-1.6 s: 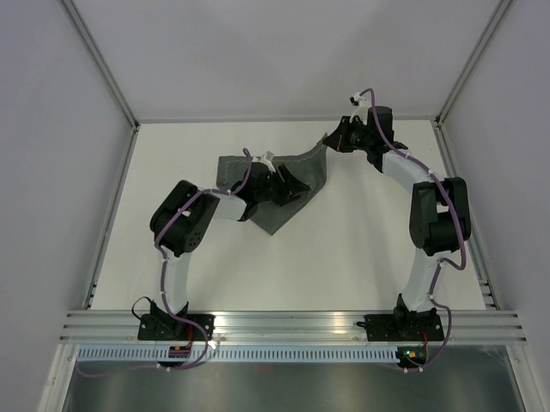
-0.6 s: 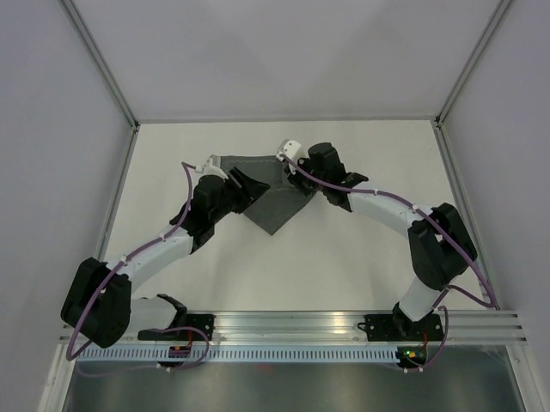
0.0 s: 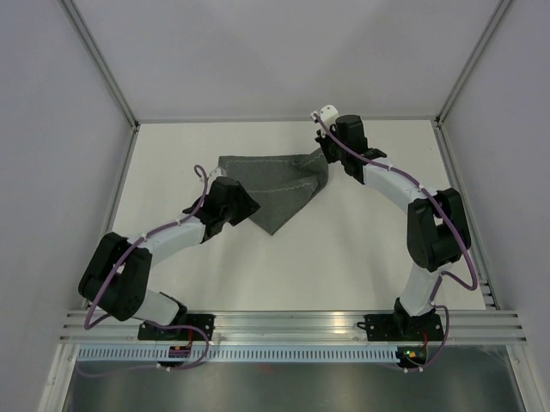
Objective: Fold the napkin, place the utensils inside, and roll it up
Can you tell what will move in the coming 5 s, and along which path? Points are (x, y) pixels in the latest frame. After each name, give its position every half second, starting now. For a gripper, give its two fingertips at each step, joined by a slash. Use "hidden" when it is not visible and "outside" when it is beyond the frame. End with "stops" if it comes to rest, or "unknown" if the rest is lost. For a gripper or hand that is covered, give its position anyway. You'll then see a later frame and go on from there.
grey cloth napkin: (272, 185) (273, 184) (274, 184) (275, 184) (275, 184) (275, 184) (275, 184) (274, 184) (266, 192) (263, 195) (261, 198)
robot's left gripper: (248, 212)/(258, 205) (268, 199)/(284, 196) (281, 193)/(299, 191) (264, 192)/(283, 189) (253, 184)/(273, 179) (251, 185)/(270, 180) (245, 184)/(264, 177) (208, 167)/(227, 159) (183, 176)/(202, 166) (183, 178)/(202, 168) (180, 187)/(198, 176)
robot's right gripper: (324, 146)/(324, 146) (329, 142)/(329, 142) (333, 143)/(345, 139) (328, 151)/(345, 147) (305, 176)/(317, 174) (308, 178)/(314, 178) (308, 177)/(308, 177) (245, 198)/(245, 198) (206, 242)/(206, 242) (208, 253)/(208, 253) (205, 290)/(205, 290)

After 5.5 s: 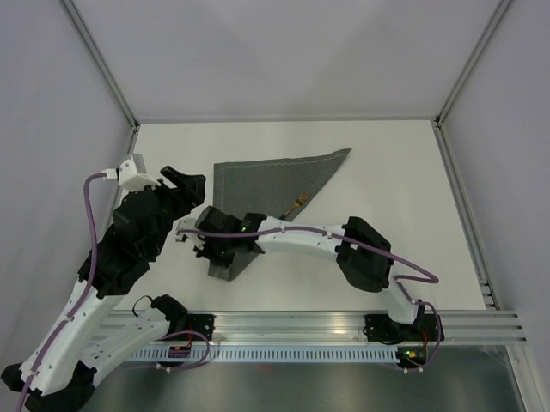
grey cloth napkin: (260, 198) (267, 193) (270, 191) stops
robot's left gripper: (183, 186)/(203, 176) (193, 182)/(214, 171) (201, 178)/(222, 167) (204, 178)/(225, 167) (207, 177)/(227, 167) (209, 178)/(230, 169) stops
robot's right gripper: (214, 262)/(214, 262) (263, 197)/(263, 197) (295, 186)/(295, 186) (303, 189)/(303, 189) (306, 187)/(306, 187) (307, 189)/(309, 187) (325, 161)/(336, 158) (342, 156)/(352, 160) (344, 151)/(353, 157) (346, 153)/(349, 155) (344, 148)/(345, 148)

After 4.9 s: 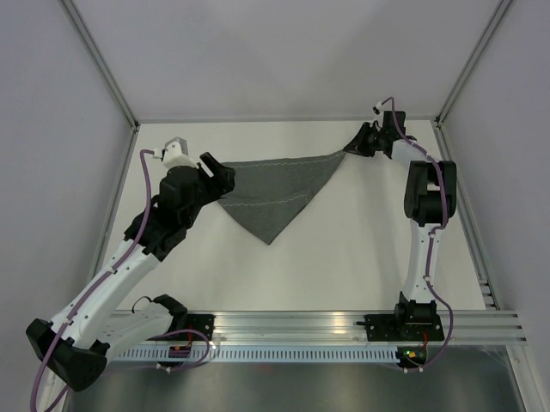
grey cloth napkin: (272, 191) (269, 191) (265, 193) (263, 194) stops
robot's left gripper: (213, 179)/(233, 170) (212, 178)/(231, 169) (212, 178)/(232, 169) (212, 178)/(232, 169) (213, 179)/(233, 169) (213, 179)/(233, 169) (213, 179)/(233, 169) (237, 182)/(260, 179) (287, 196)/(311, 206) (286, 208)/(303, 220) (284, 214)/(297, 224)
robot's right gripper: (344, 149)/(345, 150) (315, 146)/(316, 146) (275, 186)/(275, 185) (272, 200)/(273, 200) (266, 212)/(266, 212) (264, 227)/(269, 214) (259, 226)/(267, 209) (311, 171)/(325, 164) (346, 166)/(360, 164) (356, 170)/(368, 169) (357, 170)/(368, 170)

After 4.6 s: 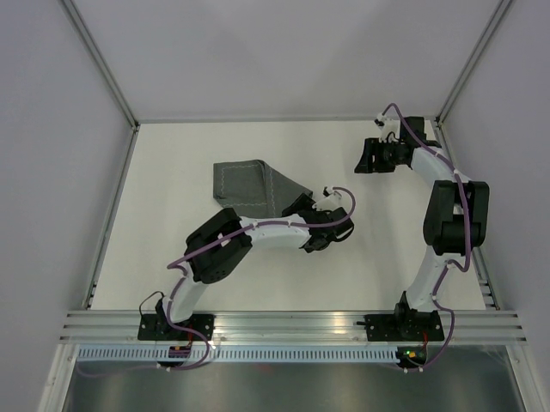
robot's left gripper: (285, 211)/(301, 222) (284, 214)/(296, 224) (284, 215)/(293, 222) (285, 212)/(292, 217) (288, 212)/(293, 215) (293, 214)/(293, 214) (289, 212)/(299, 218) (269, 193)/(285, 198) (259, 189)/(272, 187) (263, 179)/(274, 175) (266, 174)/(270, 173)

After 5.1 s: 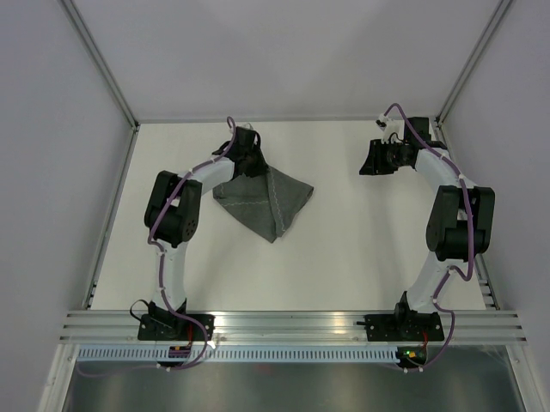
grey cloth napkin: (260, 194) (260, 193) (260, 193) (260, 193) (260, 193) (260, 193) (260, 193) (260, 193) (260, 193) (262, 195) (273, 207)
robot's left gripper: (267, 171)/(269, 170) (268, 166)/(268, 166) (266, 163)/(268, 162) (252, 160)/(264, 156) (286, 189)/(304, 196) (283, 202)/(298, 211) (286, 208)/(299, 216) (287, 205)/(297, 210) (288, 206)/(296, 210) (291, 208)/(291, 208) (300, 229)/(300, 229)
robot's right gripper: (360, 172)/(366, 171) (361, 172)/(367, 171) (362, 172)/(368, 171) (362, 172)/(368, 172) (364, 172)/(369, 171) (365, 172)/(370, 171) (366, 172)/(372, 171) (369, 172)/(373, 171) (369, 172)/(373, 172) (368, 174)/(373, 173) (367, 188)/(372, 183)

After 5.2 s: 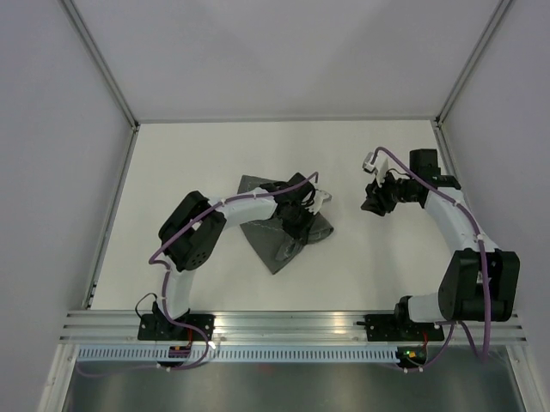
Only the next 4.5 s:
grey cloth napkin: (280, 219) (277, 232) (276, 239) (276, 239) (276, 239) (276, 239) (276, 239) (276, 239) (275, 238) (273, 233)
robot's left gripper: (305, 244)/(305, 244) (302, 263)/(302, 264) (295, 256)/(303, 265) (276, 240)/(285, 244) (273, 239)/(278, 239) (274, 235)/(279, 235) (272, 237)/(277, 237) (271, 235)/(276, 235) (265, 227)/(270, 228) (244, 209)/(244, 209)
robot's right gripper: (361, 206)/(366, 198) (345, 237)/(346, 225) (344, 240)/(344, 226) (324, 264)/(321, 248) (300, 278)/(295, 261) (298, 276)/(293, 258) (295, 279)/(291, 264) (292, 276)/(290, 268) (284, 270)/(284, 270) (283, 262)/(283, 262)

